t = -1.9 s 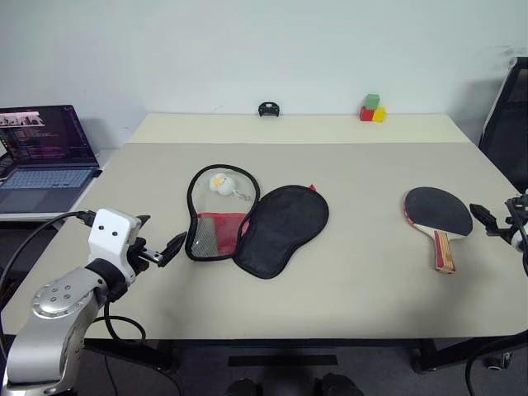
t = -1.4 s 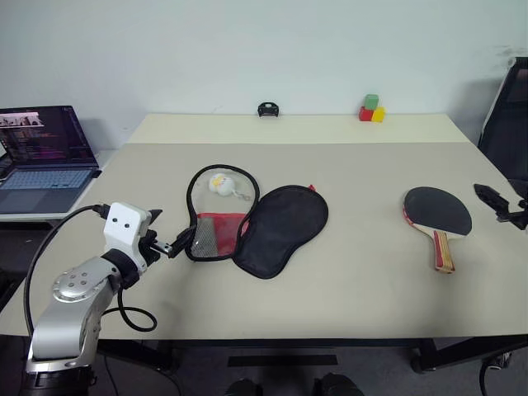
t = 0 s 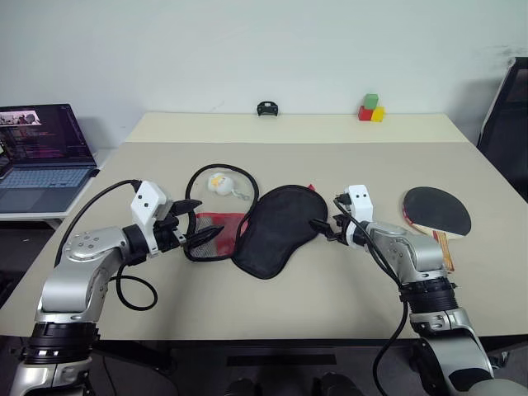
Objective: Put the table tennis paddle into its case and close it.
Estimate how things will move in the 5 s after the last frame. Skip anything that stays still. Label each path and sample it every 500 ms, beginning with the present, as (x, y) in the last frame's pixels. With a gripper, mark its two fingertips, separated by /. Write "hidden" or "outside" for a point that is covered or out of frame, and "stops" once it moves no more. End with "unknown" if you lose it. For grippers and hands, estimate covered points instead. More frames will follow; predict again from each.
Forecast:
black and red paddle case: (255, 221) (253, 221) (260, 219) (278, 217) (293, 216) (295, 217) stops
white duck zipper charm: (222, 184) (220, 184) (225, 185) (238, 187) (249, 189) stops
left gripper: (203, 202)/(224, 226) (201, 202)/(224, 225) (207, 202)/(229, 227) (223, 201)/(244, 227) (237, 200)/(257, 227) (239, 200)/(259, 227) (241, 199)/(261, 228) (244, 199)/(263, 228) stops
right gripper: (309, 221)/(332, 216) (293, 230)/(316, 218) (304, 227)/(316, 221) (329, 220)/(339, 215) (351, 214)/(359, 209) (356, 209)/(363, 203) (358, 203)/(369, 196) (363, 205)/(380, 197) (352, 228)/(372, 219) (343, 248)/(365, 236) (357, 246)/(380, 233)

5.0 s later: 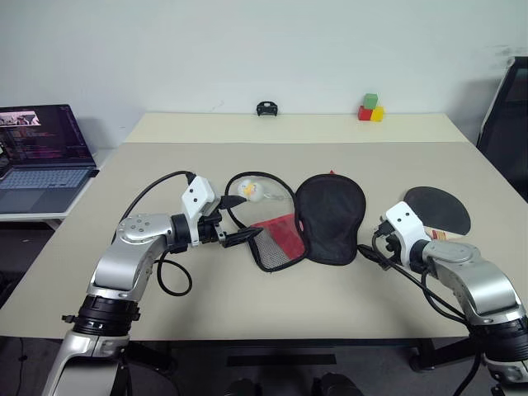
table tennis paddle: (438, 221) (438, 221) (438, 221) (438, 221) (438, 221) (438, 221) (438, 221) (438, 221) (433, 221) (427, 219) (426, 197)
left gripper: (247, 199)/(264, 229) (248, 200)/(264, 229) (248, 200)/(264, 229) (248, 200)/(264, 229) (248, 200)/(264, 229) (247, 199)/(263, 229) (260, 194)/(276, 225) (289, 193)/(303, 226) (294, 194)/(306, 229) (286, 196)/(299, 230) (262, 198)/(276, 229)
right gripper: (357, 246)/(380, 233) (348, 240)/(373, 227) (335, 248)/(356, 233) (345, 244)/(354, 238) (360, 238)/(368, 232) (360, 237)/(372, 230) (377, 226)/(401, 215) (414, 238)/(439, 229) (423, 240)/(445, 234) (425, 239)/(441, 235) (422, 220)/(440, 217)

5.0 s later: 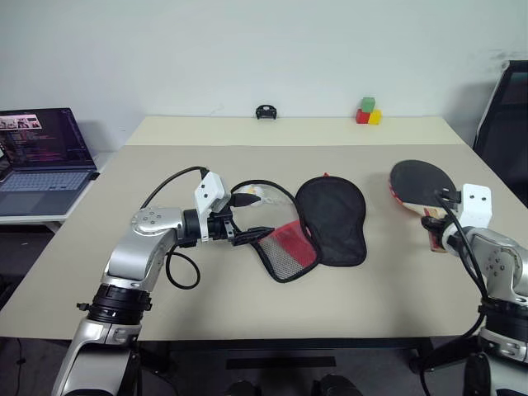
black and red paddle case: (303, 225) (303, 225) (303, 225) (303, 225) (302, 225) (298, 225) (296, 224) (296, 224) (296, 224) (303, 224) (330, 220)
table tennis paddle: (426, 197) (382, 203) (337, 209) (336, 209) (334, 210) (331, 211) (328, 211) (329, 211) (331, 211) (338, 212) (338, 212)
left gripper: (262, 198)/(276, 229) (259, 200)/(274, 231) (257, 203)/(272, 233) (257, 203)/(272, 233) (257, 203)/(272, 233) (256, 203)/(271, 233) (250, 204)/(267, 233) (224, 209)/(247, 233) (207, 211)/(229, 230) (238, 212)/(258, 232) (318, 178)/(338, 204)
right gripper: (422, 220)/(440, 217) (380, 226)/(397, 222) (339, 231)/(355, 227) (337, 231)/(353, 227) (332, 230)/(351, 226) (316, 225)/(344, 220) (305, 220)/(340, 212) (314, 218)/(342, 205) (345, 210)/(366, 188) (352, 209)/(372, 186) (368, 210)/(390, 188)

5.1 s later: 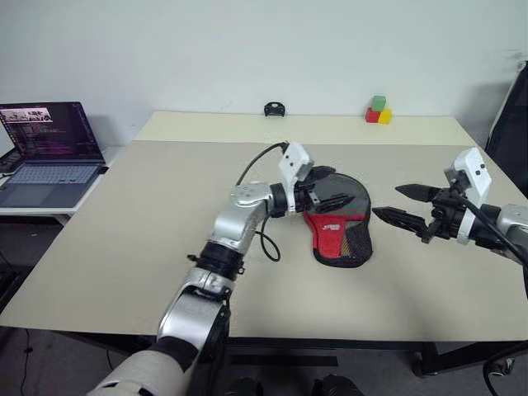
black and red paddle case: (337, 219) (332, 218) (332, 218) (330, 217) (325, 216) (318, 225) (306, 250) (296, 274) (298, 278) stops
table tennis paddle: (337, 212) (332, 211) (332, 211) (330, 211) (325, 211) (319, 220) (307, 244) (297, 266) stops
white duck zipper charm: hidden hidden (255, 192) (253, 193) (248, 194) (247, 196) (250, 202) (252, 210) (257, 212) stops
left gripper: (336, 170)/(356, 196) (299, 190)/(315, 217) (257, 196)/(270, 225) (256, 198)/(270, 226) (252, 202)/(266, 230) (246, 218)/(258, 249) (241, 245)/(248, 282) (237, 267)/(239, 308) (242, 268)/(243, 309) (243, 266)/(246, 307) (221, 231)/(237, 259)
right gripper: (372, 210)/(394, 188) (364, 224)/(387, 207) (355, 224)/(379, 218) (345, 227)/(369, 220) (338, 227)/(357, 221) (331, 238)/(342, 233) (318, 263)/(328, 258) (309, 288)/(318, 283) (312, 291)/(322, 286) (336, 281)/(360, 271) (303, 252)/(323, 232)

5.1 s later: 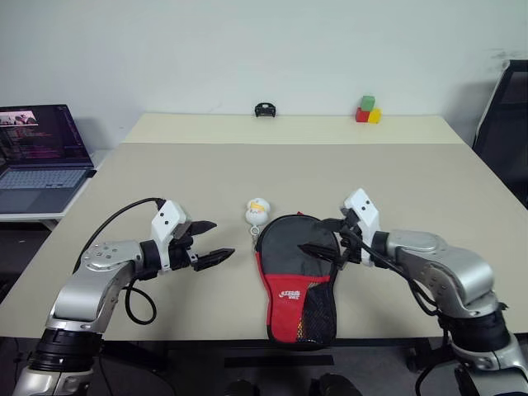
white duck zipper charm: (257, 211) (262, 211) (262, 212) (265, 212) (267, 213) (270, 209) (282, 198) (299, 191) hidden hidden (328, 216)
left gripper: (217, 224)/(235, 250) (220, 205)/(243, 224) (239, 203)/(258, 219) (254, 207)/(268, 219) (263, 209)/(273, 216) (266, 206)/(275, 213) (278, 197)/(287, 204) (299, 192)/(307, 198) (321, 202)/(327, 208) (328, 218)/(335, 225) (320, 206)/(330, 217)
right gripper: (297, 246)/(315, 224) (281, 258)/(299, 238) (277, 258)/(296, 237) (274, 258)/(293, 238) (275, 259)/(294, 239) (283, 260)/(301, 240) (284, 263)/(303, 242) (280, 268)/(300, 246) (277, 270)/(298, 250) stops

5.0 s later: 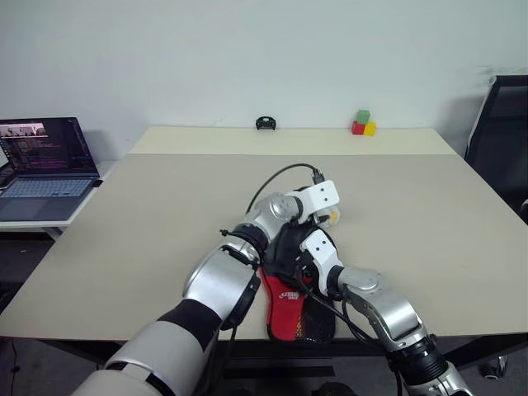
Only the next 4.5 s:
white duck zipper charm: (328, 216) (318, 215) (323, 214) (323, 212) (323, 212) (323, 212) (323, 212) (325, 211) (344, 218) (364, 234)
left gripper: (320, 206)/(330, 217) (290, 177)/(301, 200) (280, 206)/(290, 231) (283, 227)/(294, 253) (294, 245)/(306, 267) (295, 244)/(308, 277) stops
right gripper: (274, 272)/(295, 251) (278, 275)/(298, 252) (290, 266)/(309, 246) (305, 254)/(323, 236) (330, 232)/(348, 216) (314, 200)/(336, 191) (311, 205)/(328, 198) (314, 209)/(325, 203) (334, 216)/(345, 210) (354, 232)/(365, 226)

